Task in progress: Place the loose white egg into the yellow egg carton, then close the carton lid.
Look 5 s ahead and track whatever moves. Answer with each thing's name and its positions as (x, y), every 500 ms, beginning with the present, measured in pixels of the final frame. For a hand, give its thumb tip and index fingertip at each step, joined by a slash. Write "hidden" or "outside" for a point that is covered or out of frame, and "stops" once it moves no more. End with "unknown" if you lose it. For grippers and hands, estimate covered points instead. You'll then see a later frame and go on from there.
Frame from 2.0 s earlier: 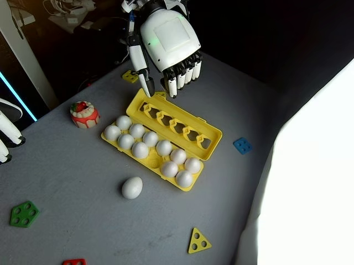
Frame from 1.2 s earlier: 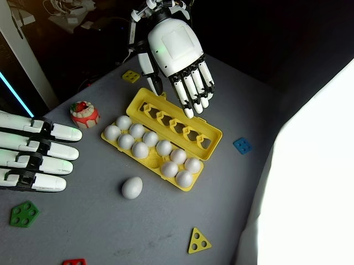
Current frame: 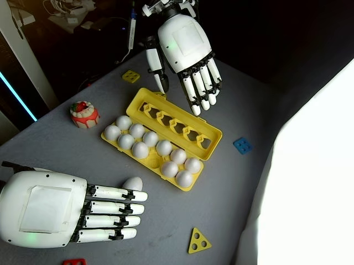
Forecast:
white egg: (132, 188) (132, 188) hidden hidden hidden (132, 188) (132, 188) hidden hidden (155, 150) (155, 150)
left robot hand: (84, 187)/(147, 197) (107, 177)/(158, 181) (114, 178)/(161, 183) (121, 178)/(164, 184) (125, 179)/(163, 186) (123, 180)/(160, 188) (126, 178)/(156, 187) (129, 177)/(156, 185) (136, 162)/(162, 172) (145, 145)/(171, 159) (150, 138)/(175, 153)
right robot hand: (165, 93)/(197, 115) (166, 91)/(199, 113) (167, 90)/(200, 111) (169, 89)/(202, 110) (170, 88)/(203, 109) (169, 87)/(203, 108) (170, 87)/(204, 108) (170, 87)/(204, 108) (170, 87)/(204, 108) (173, 86)/(206, 107) (174, 86)/(207, 106)

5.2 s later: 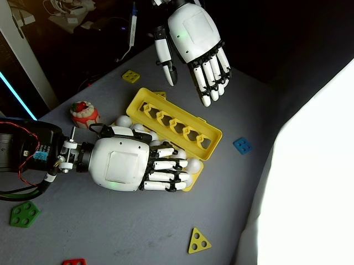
white egg: (155, 150) (155, 154) (155, 157) (154, 160) (154, 160) (154, 160) (154, 160) (154, 160) (154, 160) (152, 162) (150, 164)
yellow egg carton: (161, 140) (161, 140) (161, 140) (161, 140) (161, 140) (161, 140) (161, 140) (161, 140) (161, 140) (160, 142) (155, 147)
left robot hand: (151, 137)/(175, 152) (145, 145)/(179, 166) (140, 152)/(183, 179) (128, 164)/(176, 195) (91, 196)/(129, 223) (71, 213)/(102, 237) (75, 207)/(106, 230) (78, 204)/(109, 226) (79, 202)/(110, 224) stops
right robot hand: (174, 86)/(207, 106) (175, 86)/(210, 105) (176, 86)/(212, 105) (177, 87)/(212, 105) (175, 93)/(203, 107) (174, 100)/(194, 112) (175, 106)/(191, 116) (172, 109)/(189, 116) (170, 110)/(187, 116) (167, 110)/(186, 119) (144, 110)/(168, 127)

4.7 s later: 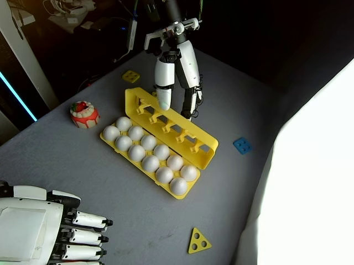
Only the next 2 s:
yellow egg carton: (159, 143) (152, 150) (147, 154) stops
right robot hand: (165, 109)/(185, 121) (131, 110)/(157, 130) (100, 121)/(129, 145) (95, 122)/(126, 147) (137, 110)/(168, 134)

